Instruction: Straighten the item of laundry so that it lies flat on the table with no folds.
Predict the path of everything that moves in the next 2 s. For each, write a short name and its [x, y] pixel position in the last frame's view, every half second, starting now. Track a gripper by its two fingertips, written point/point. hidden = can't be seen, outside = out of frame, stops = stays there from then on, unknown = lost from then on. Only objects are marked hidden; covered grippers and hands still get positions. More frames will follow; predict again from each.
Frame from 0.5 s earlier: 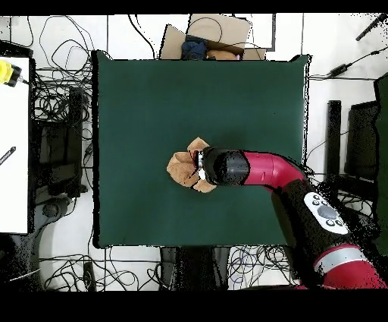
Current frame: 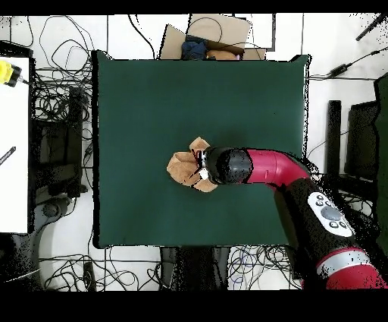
tan towel: [193, 166] [213, 175] [227, 178] [234, 172] [241, 164]
gripper: [206, 155]/[206, 155] [221, 168]/[221, 168] [233, 164]/[233, 164] [247, 159]/[247, 159] [252, 153]/[252, 153]

